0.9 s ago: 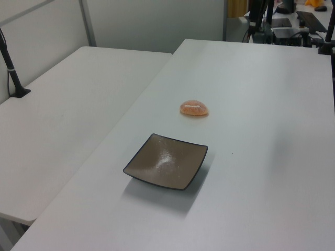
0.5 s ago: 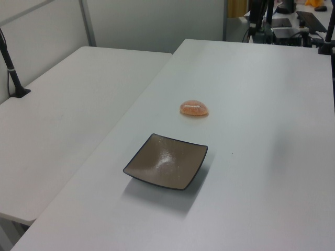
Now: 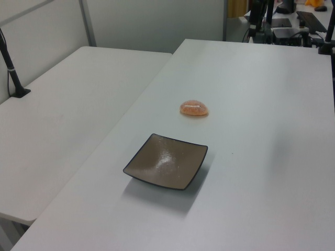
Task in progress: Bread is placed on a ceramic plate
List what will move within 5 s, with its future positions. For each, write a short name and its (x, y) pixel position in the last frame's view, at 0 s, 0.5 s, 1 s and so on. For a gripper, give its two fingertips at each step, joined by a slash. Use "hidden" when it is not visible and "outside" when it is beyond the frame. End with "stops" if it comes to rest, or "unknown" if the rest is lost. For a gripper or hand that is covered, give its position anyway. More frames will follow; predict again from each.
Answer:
gripper: (257, 29)/(251, 36) (254, 30)/(255, 38) (251, 36)/(252, 44) (229, 43)/(228, 52) (213, 57)/(210, 67) (205, 75)/(201, 85) (203, 89)/(199, 100) (197, 96)/(192, 108) (197, 103)/(191, 115) (195, 106)/(191, 115) (193, 109)/(192, 112)

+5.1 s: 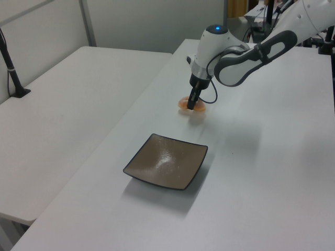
small bread roll: (192, 104) (198, 85) (206, 82) (206, 100) (186, 132) (172, 146) (169, 155) (169, 160) stops
gripper: (192, 107)/(190, 109) (195, 87)/(194, 89) (210, 80)/(208, 83) (204, 104)/(203, 107) (185, 138)/(184, 141) (170, 150)/(169, 153) (169, 158)/(166, 164) (171, 152)/(165, 166) (167, 141)/(161, 156) (190, 87)/(183, 99) (253, 32)/(242, 40)

